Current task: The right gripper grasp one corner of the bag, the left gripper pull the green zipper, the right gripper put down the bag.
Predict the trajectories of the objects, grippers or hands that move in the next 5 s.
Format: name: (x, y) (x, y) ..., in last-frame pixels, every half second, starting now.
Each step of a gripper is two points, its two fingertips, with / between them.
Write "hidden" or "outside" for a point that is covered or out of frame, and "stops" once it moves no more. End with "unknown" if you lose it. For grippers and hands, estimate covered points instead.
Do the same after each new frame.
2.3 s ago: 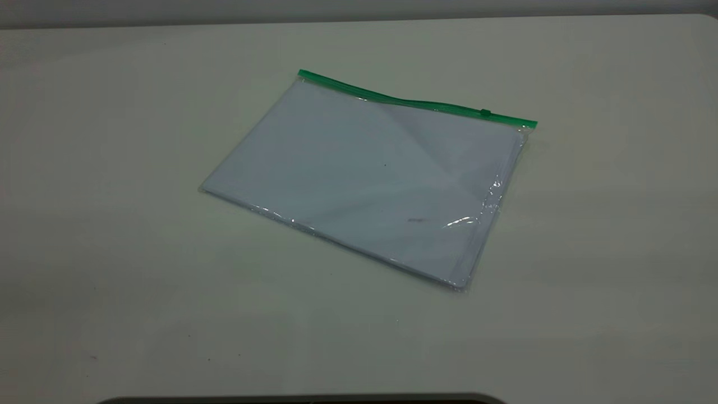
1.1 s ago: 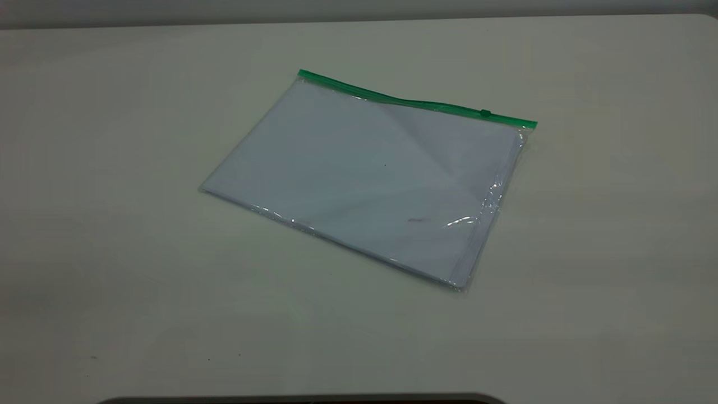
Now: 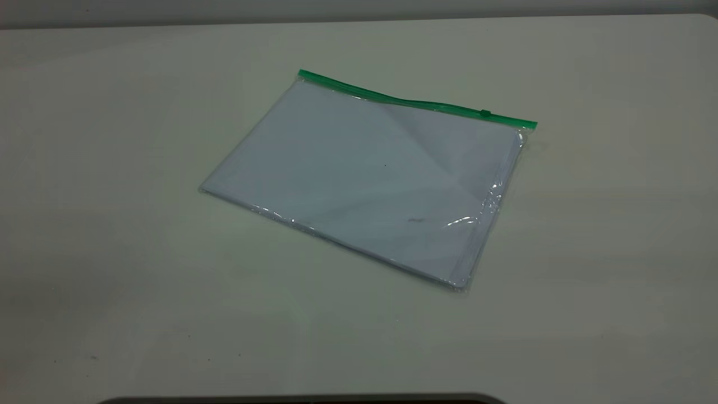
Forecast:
clear document bag with green zipper: (376, 175) (376, 175) (376, 175) (376, 175) (376, 175) (376, 175) (376, 175) (375, 173) (360, 177) (328, 184) (306, 190)
robot's left gripper: outside outside outside outside outside outside outside outside outside outside (315, 42)/(340, 53)
robot's right gripper: outside outside (661, 70)/(703, 76) (535, 102)/(562, 109) (517, 135)/(535, 138) (516, 137)/(529, 142) (555, 119)/(565, 128) (497, 133)/(509, 141) (487, 140)/(491, 143) (441, 136)/(442, 136) (411, 140)/(412, 140)

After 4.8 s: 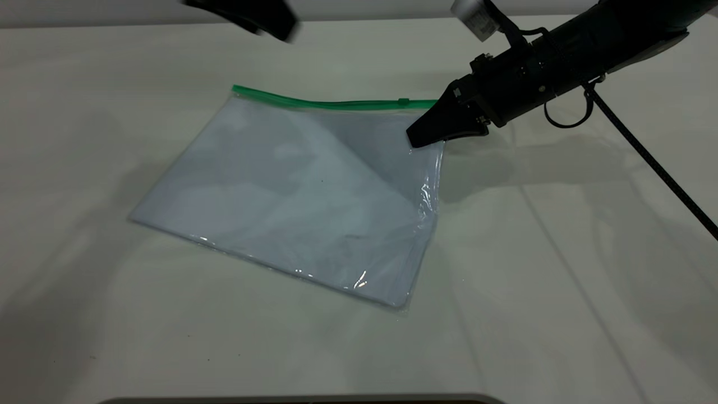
robot's left gripper: (261, 22)/(291, 30) (381, 64)/(399, 82) (411, 88)/(427, 107) (420, 93)/(432, 109) (413, 99)/(424, 113) (414, 101)/(422, 112) (414, 99)/(421, 110) (388, 65)/(395, 74) (391, 85)/(399, 93) (392, 97)/(399, 106) (398, 94)/(403, 101)

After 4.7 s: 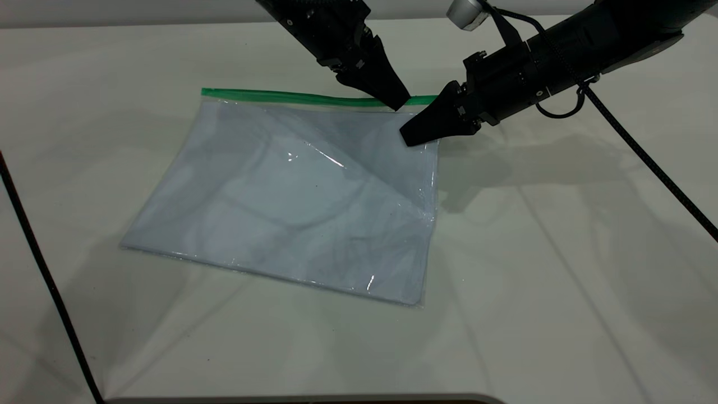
clear document bag with green zipper: (296, 192) (296, 192) (296, 192) (307, 189) (331, 186) (334, 189) (340, 189) (356, 183) (360, 182) (369, 179) (375, 178)
robot's left gripper: (397, 93)/(404, 102) (399, 96)/(402, 101) (400, 98)/(401, 100) (396, 101)/(397, 103) (399, 94)/(401, 96) (374, 96)/(375, 97) (337, 102)/(338, 103) (304, 103)/(305, 105) (262, 103)/(263, 105) (235, 104)/(236, 106) (243, 59)/(253, 68)
robot's right gripper: (405, 136)/(406, 135) (405, 135)/(406, 135) (405, 135)/(405, 135) (414, 130)/(415, 129) (437, 117)/(437, 117) (439, 117)/(440, 117) (444, 118)/(445, 118) (461, 112)/(462, 111) (463, 112)/(464, 111) (465, 111)/(466, 111) (473, 112)/(480, 110)

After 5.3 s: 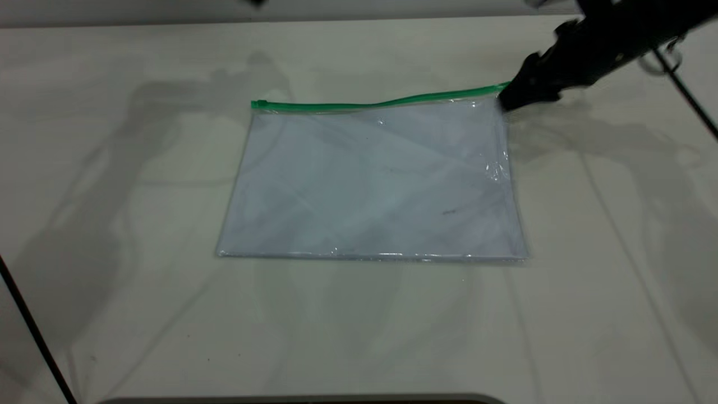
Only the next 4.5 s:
robot's right gripper: (499, 104)/(522, 93) outside outside outside outside outside outside outside outside outside

